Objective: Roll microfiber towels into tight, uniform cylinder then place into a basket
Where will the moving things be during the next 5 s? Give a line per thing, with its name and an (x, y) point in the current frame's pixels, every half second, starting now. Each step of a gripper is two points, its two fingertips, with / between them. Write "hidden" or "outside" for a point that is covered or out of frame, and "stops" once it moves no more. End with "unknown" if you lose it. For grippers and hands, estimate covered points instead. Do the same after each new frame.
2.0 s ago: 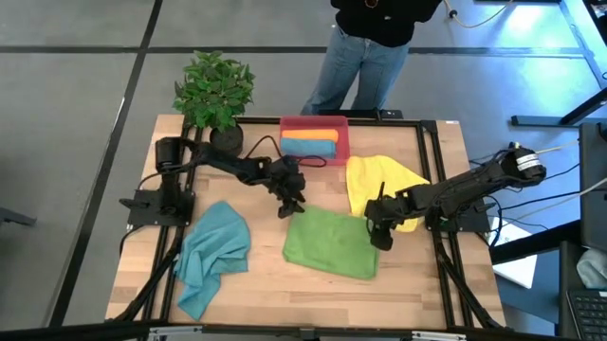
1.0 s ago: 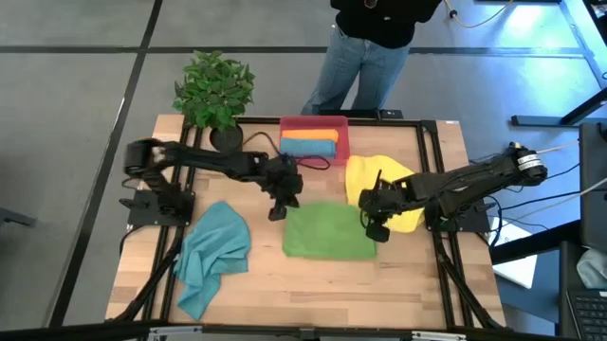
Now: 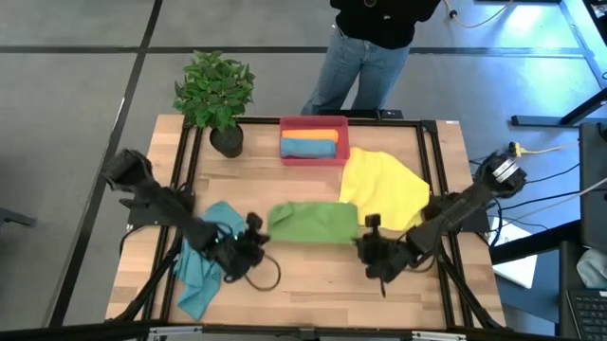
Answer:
green microfiber towel: (313, 223) (316, 240) (316, 241) (317, 242) (317, 242) (321, 239) (326, 235) (330, 233) stops
robot's left gripper: (270, 239)/(270, 239) (270, 259)/(268, 264) (289, 239)/(289, 246) (300, 219)/(300, 223) (278, 205)/(278, 209) (271, 196)/(271, 199) (295, 227)/(295, 230) (296, 249)/(295, 252) (290, 266)/(289, 270) (284, 273)/(283, 277) (285, 272)/(284, 276)
robot's right gripper: (352, 241)/(352, 241) (360, 275)/(357, 266) (346, 250)/(347, 238) (342, 241)/(343, 240) (347, 242)/(347, 242) (347, 242)/(347, 242) (362, 220)/(362, 219) (357, 232)/(359, 227) (355, 221)/(360, 211) (373, 205)/(379, 197) (378, 182)/(381, 180)

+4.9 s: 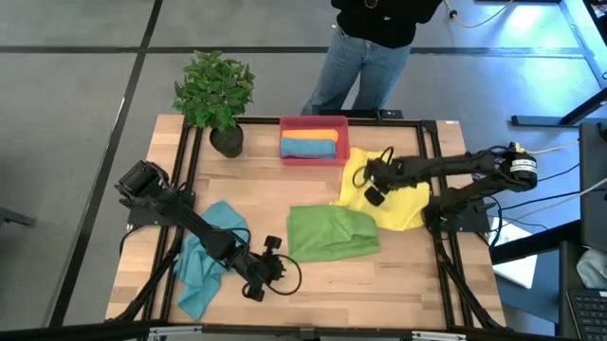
green microfiber towel: (331, 233) (332, 232) (334, 230) (332, 232) (329, 236) (330, 239) (339, 241) (343, 241) (344, 253) (348, 269) (348, 271)
yellow microfiber towel: (381, 190) (383, 180) (384, 170) stops
robot's left gripper: (285, 272)/(284, 276) (286, 272)/(284, 276) (286, 271)/(285, 274) (294, 250)/(294, 254) (294, 237)/(293, 239) (282, 276)/(282, 277) (294, 265)/(293, 267) (325, 230)/(324, 232) (337, 236)/(336, 238) (329, 239)/(328, 239) (327, 249)/(327, 250)
robot's right gripper: (380, 184)/(383, 181) (378, 166)/(380, 165) (393, 140)/(397, 138) (358, 206)/(359, 203) (355, 247)/(356, 244) (365, 249)/(366, 245) (369, 239)/(369, 234) (340, 273)/(340, 268) (346, 292)/(345, 288) (366, 306)/(365, 305) (362, 299)/(360, 294)

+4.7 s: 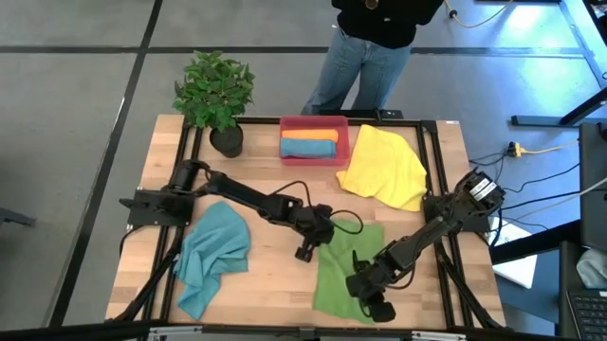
green microfiber towel: (348, 271) (348, 270) (340, 261) (336, 239) (333, 238) (332, 238) (332, 238) (331, 238) (330, 238) (327, 235) (326, 232)
robot's left gripper: (329, 243)/(329, 243) (332, 240)/(332, 241) (320, 228)/(320, 228) (309, 229)/(309, 230) (306, 254)/(306, 254) (311, 265)/(310, 265) (311, 262)/(311, 263) (310, 262)/(310, 263) (311, 261)/(311, 261) (309, 273)/(306, 279) (307, 268)/(304, 281)
robot's right gripper: (364, 307)/(362, 303) (369, 261)/(370, 255) (366, 236)/(366, 235) (351, 212)/(352, 211) (364, 240)/(363, 234) (377, 272)/(369, 259) (371, 269)/(363, 261) (368, 279)/(361, 271) (363, 274)/(360, 269) (350, 263)/(350, 262) (343, 240)/(343, 240)

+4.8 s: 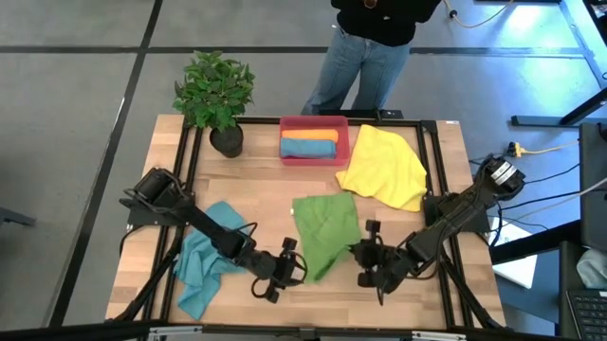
robot's left gripper: (307, 273)/(304, 283) (311, 257)/(311, 273) (315, 260)/(318, 277) (315, 257)/(319, 272) (317, 242)/(322, 258) (322, 248)/(326, 263) (317, 256)/(322, 270) (316, 259)/(321, 272) (312, 263)/(313, 267) (305, 274)/(305, 274) (301, 255)/(301, 255)
robot's right gripper: (346, 248)/(346, 248) (341, 234)/(341, 234) (341, 233)/(341, 233) (341, 234)/(341, 234) (342, 238)/(342, 238) (339, 238)/(339, 237) (339, 235)/(339, 235) (340, 231)/(340, 231) (344, 232)/(344, 231) (353, 258)/(353, 257) (355, 255)/(355, 255)

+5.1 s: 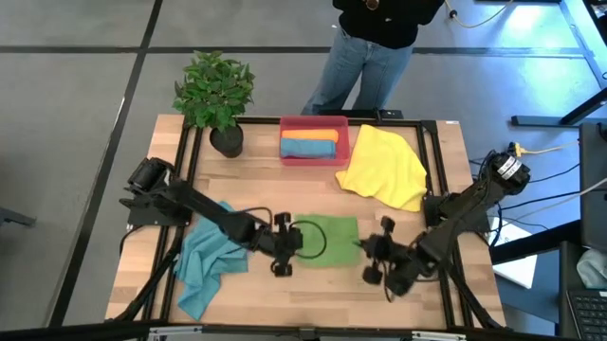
green microfiber towel: (326, 241) (328, 238) (329, 232) (329, 229) (329, 228) (329, 228) (328, 229) (327, 231) (325, 232) stops
robot's left gripper: (301, 247)/(301, 247) (301, 235)/(301, 235) (302, 221)/(302, 224) (303, 208)/(304, 217) (314, 245)/(312, 256) (315, 246)/(312, 258) (316, 241)/(310, 251) (314, 243)/(311, 247) (310, 247)/(310, 247) (303, 266)/(303, 266) (297, 252)/(297, 253)
robot's right gripper: (356, 244)/(356, 244) (354, 228)/(354, 227) (355, 217)/(355, 217) (351, 215)/(355, 208) (350, 235)/(352, 219) (360, 261)/(357, 247) (358, 253)/(355, 240) (357, 245)/(354, 236) (356, 248)/(356, 247) (355, 267)/(355, 267) (356, 251)/(356, 251)

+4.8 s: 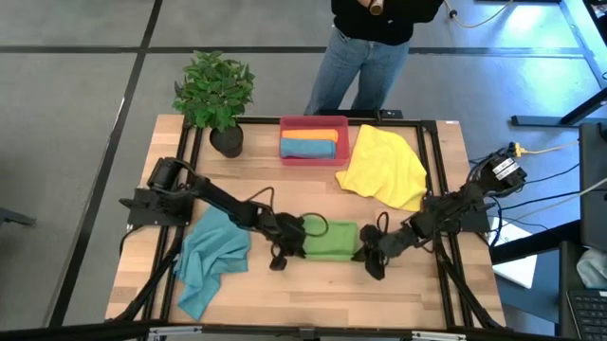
robot's left gripper: (302, 260)/(302, 260) (299, 250)/(299, 250) (308, 247)/(308, 248) (318, 255)/(315, 264) (324, 244)/(321, 251) (321, 243)/(319, 249) (319, 235)/(316, 243) (315, 239)/(314, 243) (312, 246)/(312, 246) (312, 255)/(312, 255) (307, 256)/(307, 256)
robot's right gripper: (354, 262)/(354, 261) (354, 247)/(354, 246) (353, 247)/(353, 247) (352, 247)/(352, 247) (352, 247)/(352, 247) (352, 248)/(352, 248) (353, 248)/(353, 248) (351, 250)/(352, 248) (351, 260)/(348, 246) (346, 272)/(342, 257) (337, 266)/(333, 254)

